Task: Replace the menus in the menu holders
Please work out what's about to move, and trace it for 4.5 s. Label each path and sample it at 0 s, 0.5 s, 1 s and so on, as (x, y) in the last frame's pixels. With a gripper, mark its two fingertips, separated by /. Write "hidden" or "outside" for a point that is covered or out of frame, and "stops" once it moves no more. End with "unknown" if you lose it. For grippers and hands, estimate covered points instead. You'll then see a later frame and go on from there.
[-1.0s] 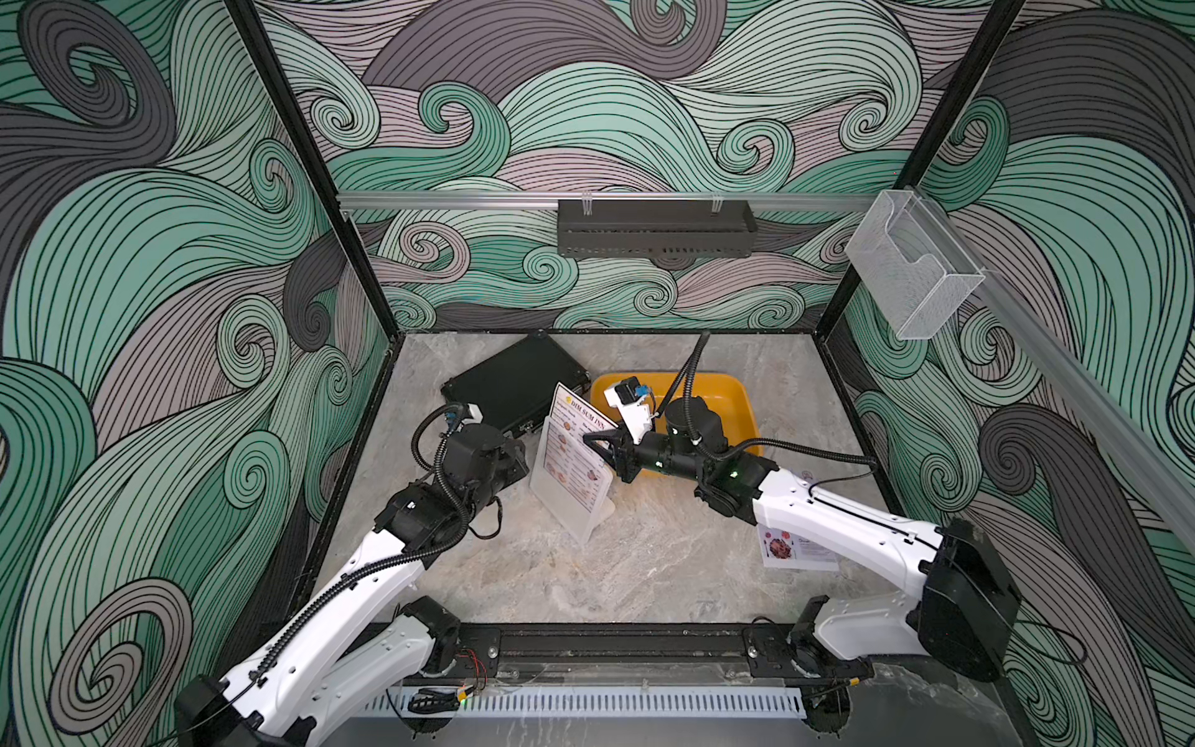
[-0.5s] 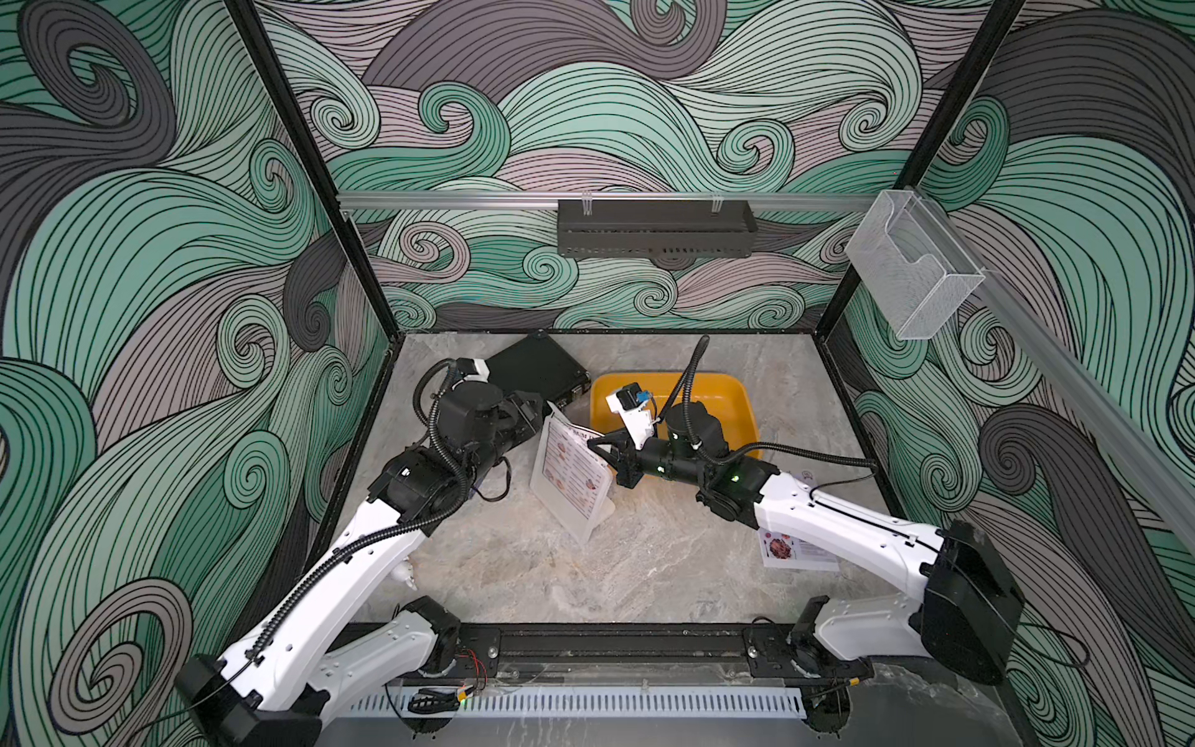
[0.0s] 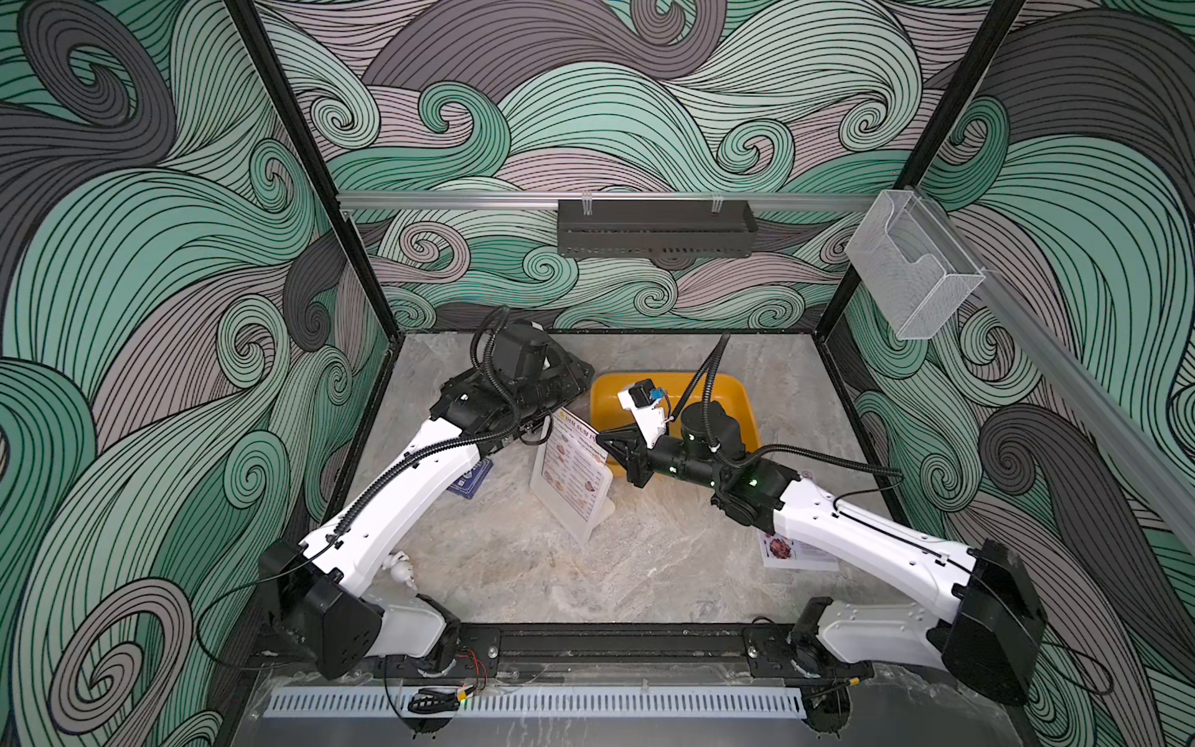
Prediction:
dim sum menu sheet: (575, 467) (575, 472) (575, 477) (573, 484) (571, 486) (566, 486) (576, 512) (586, 536) stops
clear acrylic menu holder: (571, 487) (571, 487) (571, 487) (571, 487) (570, 487) (566, 487) (576, 514) (586, 538) stops
robot's left gripper: (572, 383)/(591, 370) (584, 398)/(603, 384) (582, 422)/(601, 408) (581, 436)/(600, 424) (522, 420)/(544, 408) (486, 463)/(508, 450) (476, 479)/(497, 466) (464, 475)/(506, 454) (428, 440)/(476, 427) (424, 443)/(470, 435)
robot's right gripper: (597, 439)/(599, 437) (594, 453)/(610, 437) (631, 445)/(652, 428) (633, 451)/(656, 433) (599, 495)/(618, 475) (588, 481)/(592, 476) (609, 512)/(608, 506) (627, 502)/(626, 468) (726, 431)/(771, 429) (740, 435)/(782, 436)

